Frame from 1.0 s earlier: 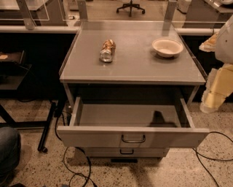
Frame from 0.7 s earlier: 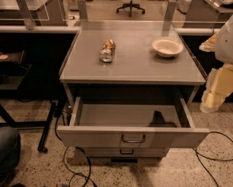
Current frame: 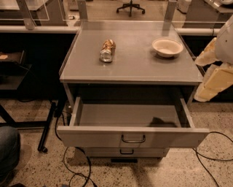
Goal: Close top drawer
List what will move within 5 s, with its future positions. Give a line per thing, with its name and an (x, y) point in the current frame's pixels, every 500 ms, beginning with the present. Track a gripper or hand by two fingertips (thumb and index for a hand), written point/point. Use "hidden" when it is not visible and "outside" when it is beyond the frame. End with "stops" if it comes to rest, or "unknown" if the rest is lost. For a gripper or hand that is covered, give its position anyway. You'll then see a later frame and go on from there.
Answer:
robot gripper with yellow fingers: (197, 99)/(196, 62) (196, 85)/(195, 73) (196, 81)/(194, 77) (194, 100)/(192, 96) (189, 125)/(187, 121) (182, 135)/(180, 130) (175, 138)/(174, 134) (172, 142)/(171, 138) (169, 146)/(168, 142) (162, 142)/(162, 138) (160, 137)/(159, 134)
human hand: outside outside outside outside (1, 141)/(1, 134) (2, 140)/(7, 131) outside outside (1, 127)/(1, 119) (1, 122)/(1, 114) outside

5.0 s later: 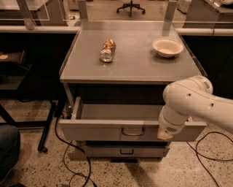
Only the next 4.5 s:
gray drawer: (131, 117) (131, 117) (130, 114) (130, 110) (130, 107) stops
robot gripper with yellow fingers: (160, 137)/(159, 134) (160, 138)/(160, 134) (161, 145)/(161, 127) (161, 154)/(164, 117) (161, 158)/(165, 114) (161, 150)/(163, 122) (161, 141)/(162, 124) (161, 131)/(161, 124) (161, 125)/(161, 121) (161, 125)/(161, 121)
human hand: outside outside outside outside outside outside outside (0, 102)/(0, 94) (1, 97)/(0, 90) outside

